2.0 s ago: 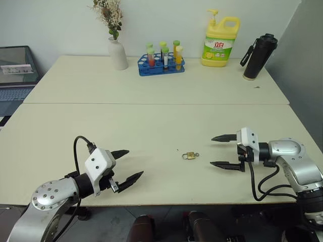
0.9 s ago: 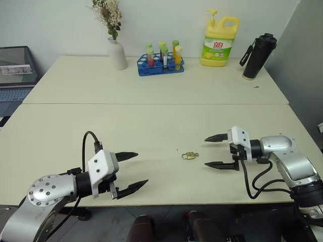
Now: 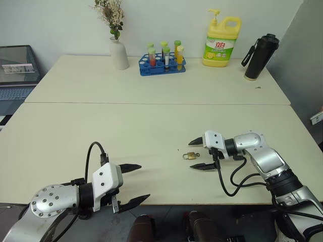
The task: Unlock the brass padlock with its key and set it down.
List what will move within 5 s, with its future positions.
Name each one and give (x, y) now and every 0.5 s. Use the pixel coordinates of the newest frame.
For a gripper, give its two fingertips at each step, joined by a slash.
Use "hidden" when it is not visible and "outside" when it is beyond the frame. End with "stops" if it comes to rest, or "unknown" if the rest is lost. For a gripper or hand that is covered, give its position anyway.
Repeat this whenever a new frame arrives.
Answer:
brass padlock: (190, 156) (190, 156) (190, 156) (190, 156) (190, 156) (192, 156) (188, 155) (165, 152) (154, 151) (154, 146) (154, 136)
small silver key: (197, 155) (197, 155) (197, 155) (197, 155) (198, 155) (199, 155) (196, 154) (174, 151) (164, 149) (165, 144) (165, 136)
left gripper: (142, 167)/(150, 195) (143, 167)/(151, 195) (155, 148)/(164, 173) (178, 144)/(187, 166) (188, 148)/(194, 166) (192, 150)/(196, 162) (191, 151)/(193, 159) (168, 148)/(170, 156) (158, 146)/(160, 156) (159, 140)/(160, 150) (160, 132)/(159, 140)
right gripper: (188, 145)/(190, 167) (189, 144)/(190, 166) (207, 146)/(207, 168) (218, 151)/(216, 174) (220, 152)/(217, 176) (220, 153)/(217, 176) (218, 152)/(215, 176) (206, 141)/(202, 166) (176, 131)/(177, 162) (177, 133)/(177, 162) (183, 136)/(181, 161)

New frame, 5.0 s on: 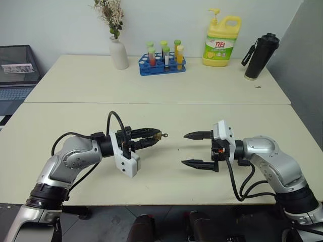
small silver key: (165, 135) (167, 131) (167, 132) (168, 132) (168, 132) (168, 132) (168, 130) (168, 132) (168, 133) (170, 134) (171, 134)
left gripper: (160, 131)/(159, 139) (162, 127)/(161, 135) (163, 127)/(161, 136) (163, 128)/(161, 137) (163, 128)/(161, 137) (163, 127)/(161, 136) (163, 126)/(161, 135) (163, 128)/(161, 137) (163, 129)/(161, 138) (166, 129)/(164, 138) (167, 129)/(165, 138)
right gripper: (184, 137)/(181, 161) (173, 126)/(169, 147) (173, 117)/(169, 143) (171, 121)/(166, 141) (167, 127)/(164, 138) (165, 131)/(165, 132) (165, 130)/(165, 131) (165, 132)/(165, 133) (173, 138)/(169, 149) (170, 133)/(167, 146) (165, 128)/(162, 142)

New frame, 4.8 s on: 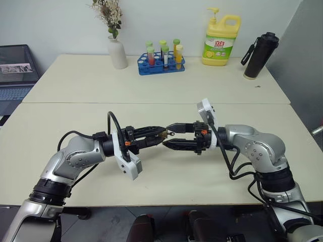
brass padlock: (160, 135) (160, 134) (160, 133) (160, 131) (165, 128) (170, 124) (170, 124) (170, 124) (170, 124) stops
left gripper: (167, 129)/(165, 139) (167, 128)/(165, 138) (167, 128)/(165, 137) (165, 123)/(163, 138) (157, 128)/(157, 137) (150, 134)/(151, 137) (150, 132)/(151, 134) (154, 131)/(154, 133) (157, 131)/(158, 133) (160, 127)/(160, 129) (162, 128)/(162, 130)
right gripper: (166, 128)/(163, 143) (164, 128)/(161, 140) (163, 129)/(160, 136) (162, 129)/(160, 133) (167, 125)/(165, 129) (171, 121)/(170, 126) stops

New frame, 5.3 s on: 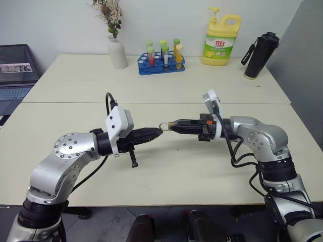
brass padlock: (169, 127) (169, 127) (168, 127) (168, 127) (168, 126) (168, 126) (168, 125) (169, 125) (169, 125) (169, 125) (170, 134)
left gripper: (163, 130)/(163, 132) (163, 131)/(163, 133) (163, 131)/(164, 133) (163, 131)/(164, 133) (162, 127)/(162, 129) (164, 125)/(165, 127) (164, 122)/(165, 124) (164, 119)/(165, 121) (161, 117)/(162, 119) (149, 121)/(150, 123) (145, 146)/(145, 148)
right gripper: (172, 123)/(170, 128) (171, 123)/(170, 128) (171, 123)/(169, 128) (170, 124)/(169, 129) (170, 124)/(168, 129) (170, 124)/(168, 129) (170, 124)/(168, 129) (170, 124)/(169, 129) (170, 124)/(169, 129) (171, 124)/(170, 129) (172, 134)/(171, 137)

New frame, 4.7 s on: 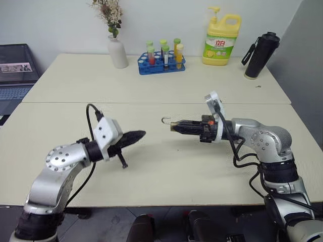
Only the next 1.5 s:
brass padlock: (172, 125) (170, 141) (168, 151) (169, 153)
left gripper: (145, 132)/(146, 134) (144, 155)/(145, 157) (144, 165)/(144, 167) (145, 165)/(145, 167)
right gripper: (174, 123)/(173, 128) (171, 141)/(169, 144) (168, 151)/(167, 153) (168, 151)/(164, 154)

